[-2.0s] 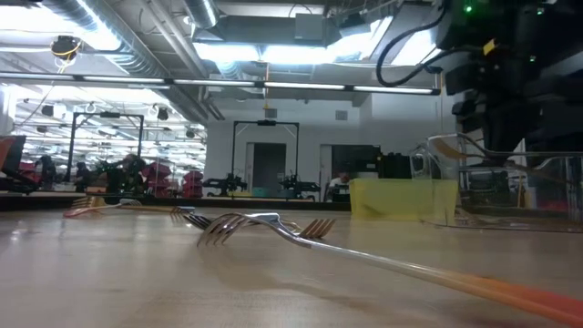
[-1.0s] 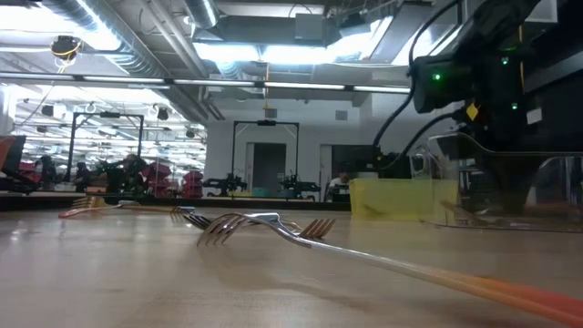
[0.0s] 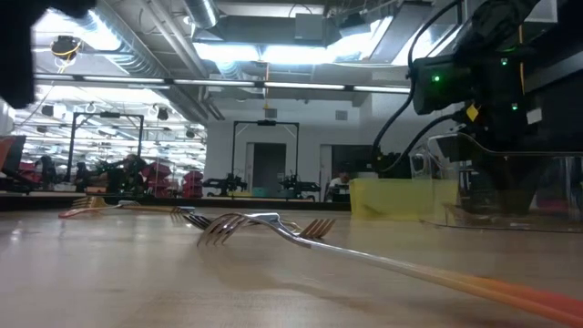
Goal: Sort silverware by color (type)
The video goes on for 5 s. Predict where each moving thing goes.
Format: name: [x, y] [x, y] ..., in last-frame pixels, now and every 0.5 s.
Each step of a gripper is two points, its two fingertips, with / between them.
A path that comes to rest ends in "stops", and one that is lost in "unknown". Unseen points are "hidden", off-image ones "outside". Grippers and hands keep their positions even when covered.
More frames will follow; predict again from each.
silver fork with red-orange handle: [99, 209] [99, 209] [99, 209] [99, 209] [99, 209] [99, 209] [99, 209] [99, 209] [99, 208] [110, 191] [114, 132]
robot's left gripper: [25, 107]/[30, 104] [112, 131]/[119, 131] [135, 143]/[142, 144] [115, 166]/[122, 169] [107, 194]/[114, 197] [103, 205]/[111, 208] [103, 210]/[110, 213] [102, 210]/[110, 214] [105, 212]/[108, 213] [119, 199]/[119, 199] [134, 135]/[134, 135]
robot's right gripper: [515, 223]/[504, 221] [514, 221]/[503, 219] [505, 181]/[496, 180] [485, 137]/[478, 138] [442, 106]/[438, 108] [409, 73]/[403, 77] [388, 21]/[380, 30] stops

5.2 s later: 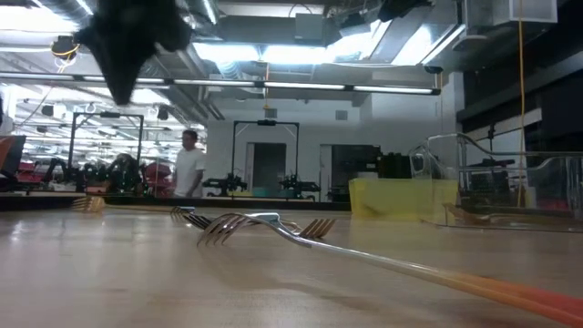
robot's left gripper: [121, 106]/[121, 106] outside outside outside outside outside outside outside outside outside outside
robot's right gripper: [389, 17]/[380, 26] [389, 17]/[380, 25] [389, 17]/[379, 25] [388, 17]/[379, 26] [389, 17]/[379, 25] [388, 17]/[379, 25] [388, 18]/[379, 26] [388, 18]/[379, 26] [388, 18]/[379, 26] [388, 18]/[379, 26] [393, 7]/[378, 13]

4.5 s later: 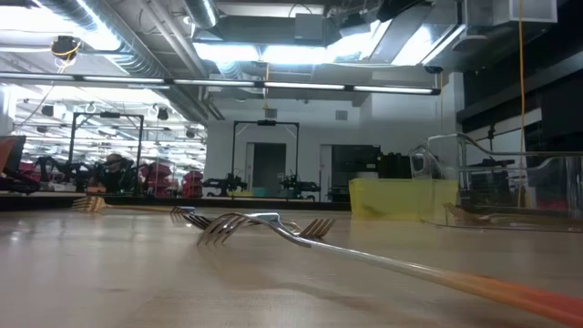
copper fork: [306, 228] [306, 228] [306, 228] [306, 228] [306, 228] [308, 228] [312, 228] [316, 228] stops
black fork: [230, 223] [230, 223] [230, 223] [230, 223] [230, 223] [230, 223] [233, 221] [235, 219] [239, 218] stops
robot's left gripper: outside outside [43, 13]/[49, 1] [46, 11]/outside [58, 13]/[64, 0] [65, 15]/[71, 3] stops
robot's right gripper: [388, 18]/[379, 26] [393, 7]/[378, 13] [369, 15]/[351, 14] [348, 144]/[328, 136] [298, 204]/[280, 194] [291, 228]/[274, 219] [297, 232]/[280, 223] [318, 238]/[300, 231] [321, 239]/[305, 232] [321, 239]/[305, 232] [315, 237]/[313, 237]

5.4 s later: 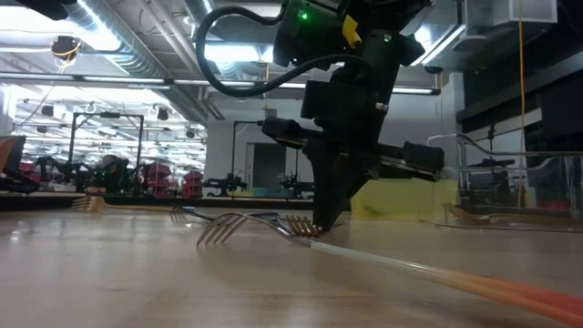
copper fork: [313, 226] [312, 222] [290, 143] [305, 90] [341, 73] [383, 58] [426, 39] [488, 97] [512, 163] [503, 176] [495, 203]
robot's left gripper: [64, 15]/[71, 3] [64, 15]/[71, 2] [64, 15]/[71, 3] [104, 6]/outside [158, 35]/[164, 28] [176, 53]/[183, 49] [180, 53]/[186, 49] [177, 56]/[183, 51] [172, 59]/[179, 52] stops
robot's right gripper: [314, 237]/[313, 237] [314, 230]/[314, 230] [291, 158]/[291, 158] [303, 91]/[303, 91] [344, 92]/[344, 92] [375, 51]/[375, 51] [429, 47]/[429, 47] [489, 108]/[489, 108] [510, 172]/[510, 172] [494, 177]/[494, 177] [495, 208]/[495, 208]

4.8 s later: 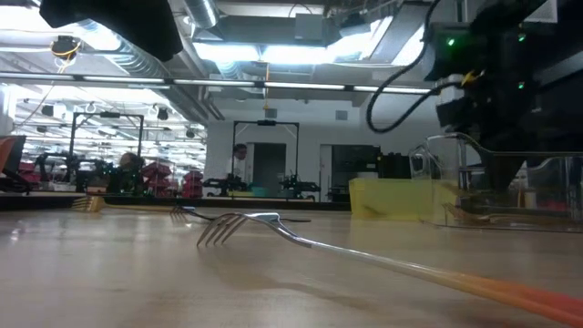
copper fork: [496, 197] [494, 216] stops
robot's left gripper: [172, 58]/[179, 52] [172, 58]/[179, 52] [172, 58]/[179, 52] [172, 58]/[179, 52] [173, 58]/[179, 52] [178, 66]/[184, 61] [191, 105]/[196, 104] [179, 124]/[179, 126] [174, 88]/[174, 88] [132, 95]/[132, 94] [135, 113]/[134, 112]
robot's right gripper: [493, 199]/[493, 199] [500, 217]/[500, 217] [502, 218]/[497, 217] [503, 218]/[495, 216] [512, 215]/[504, 213] [502, 174]/[495, 173] [478, 135]/[472, 135] [389, 104]/[386, 105] [298, 96]/[298, 97] [245, 117]/[246, 119] [231, 176]/[232, 176]

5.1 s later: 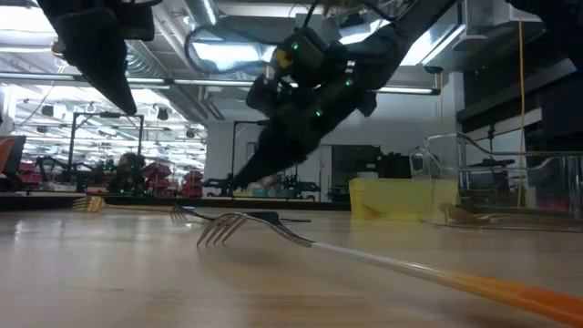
black fork: [242, 218] [242, 218] [242, 218] [244, 211] [253, 179] [278, 127] [321, 119] [362, 132] [399, 150] [398, 171] [397, 191]
robot's right gripper: [229, 185]/[230, 185] [236, 221]/[235, 221] [238, 228]/[238, 228] [238, 229]/[238, 229] [240, 186]/[240, 186] [271, 128]/[271, 128] [316, 111]/[316, 111] [364, 142]/[364, 142] [394, 154]/[394, 154] [399, 161]/[399, 161] [398, 186]/[398, 186]

